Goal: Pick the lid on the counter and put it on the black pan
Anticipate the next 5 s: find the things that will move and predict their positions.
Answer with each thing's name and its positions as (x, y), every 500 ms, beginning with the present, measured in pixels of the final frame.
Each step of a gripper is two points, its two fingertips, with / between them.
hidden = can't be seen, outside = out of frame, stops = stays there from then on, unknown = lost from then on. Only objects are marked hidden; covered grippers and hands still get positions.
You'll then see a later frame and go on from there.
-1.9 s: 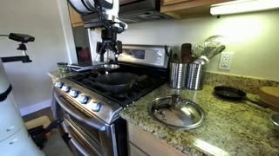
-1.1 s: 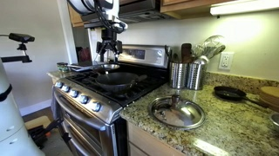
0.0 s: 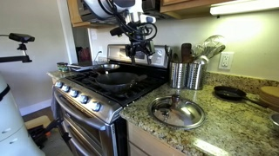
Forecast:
gripper: (150, 64)/(135, 65) (152, 66)/(137, 66) (167, 69)/(150, 69) (178, 82)/(161, 79) (186, 91)/(169, 87) (185, 97)/(168, 91) (182, 99)/(167, 93) (186, 100)/(170, 94) (186, 103)/(171, 98) (186, 103)/(171, 97) (182, 105)/(170, 100)

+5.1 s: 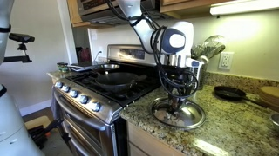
glass lid with metal rim: (177, 112) (178, 111) (180, 106) (182, 91) (176, 71) (156, 62) (138, 61) (125, 68) (120, 72) (118, 76) (117, 78)
gripper: (181, 105)/(171, 100) (180, 104)/(173, 101) (182, 99)/(175, 96) (184, 83)/(176, 82) (178, 61)/(170, 61) (159, 54)/(152, 55) (140, 53)/(134, 54) (128, 60)/(122, 61) (124, 66)/(118, 66) (122, 70)/(116, 70) (121, 71)/(115, 71)

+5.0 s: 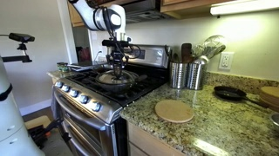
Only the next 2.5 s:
gripper: (121, 71)/(115, 71) (121, 72)/(115, 72) (121, 72)/(115, 72) (123, 71)/(113, 70) (125, 62)/(111, 62) (125, 55)/(112, 55)

